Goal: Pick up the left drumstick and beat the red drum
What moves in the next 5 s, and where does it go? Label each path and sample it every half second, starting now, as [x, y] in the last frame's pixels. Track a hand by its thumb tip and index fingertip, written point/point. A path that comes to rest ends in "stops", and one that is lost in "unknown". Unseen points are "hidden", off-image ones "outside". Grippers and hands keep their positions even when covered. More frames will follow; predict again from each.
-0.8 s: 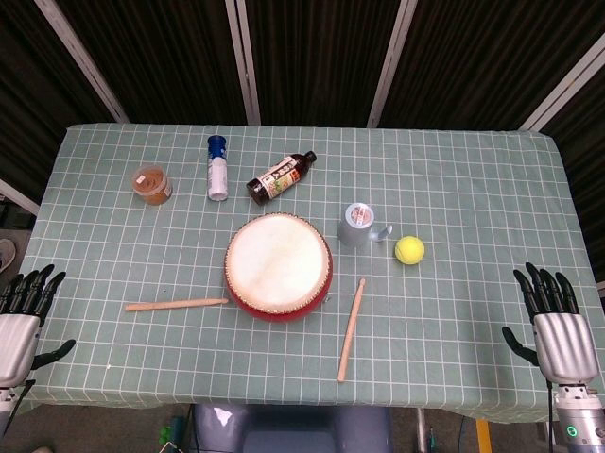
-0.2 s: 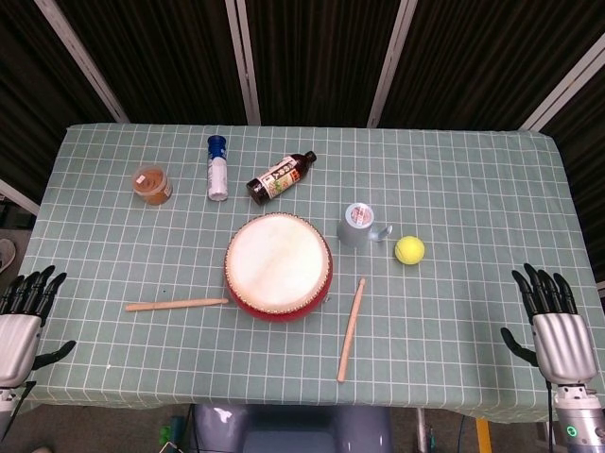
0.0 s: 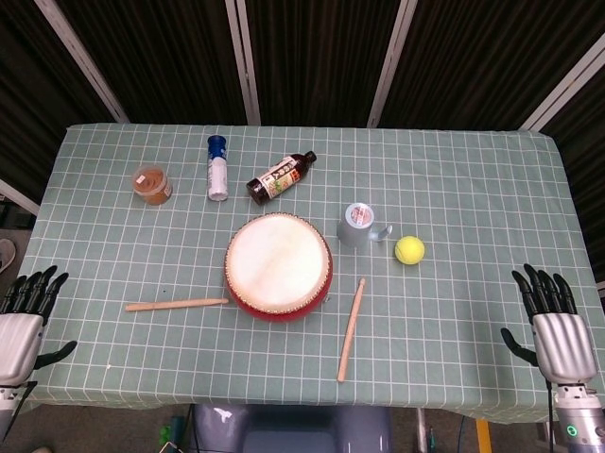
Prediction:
wooden drumstick: [177, 304] [177, 304] [177, 304] [177, 304] [177, 304] [177, 305] [186, 297] [199, 275] [235, 243] [215, 257] [229, 242]
left hand: [76, 343]/[67, 275] [97, 323]/[98, 292] [133, 312]/[135, 298] [145, 312]/[147, 299] [148, 312]/[149, 301] [148, 312]/[149, 302] [151, 301]/[153, 290] [158, 275]/[159, 264] [196, 246]/[196, 234] [181, 265]/[181, 254] [190, 245]/[190, 233]

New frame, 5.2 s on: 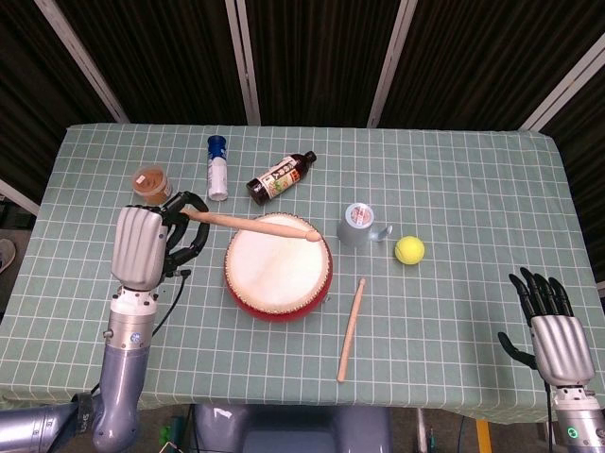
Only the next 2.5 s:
wooden drumstick: [248, 225] [227, 249] [184, 277] [161, 292] [154, 299] [173, 306]
left hand: [205, 224]/[205, 210] [191, 251]/[192, 241] [150, 283]/[151, 272] [123, 293]/[124, 283] [119, 301]/[120, 291] [131, 310]/[132, 288]

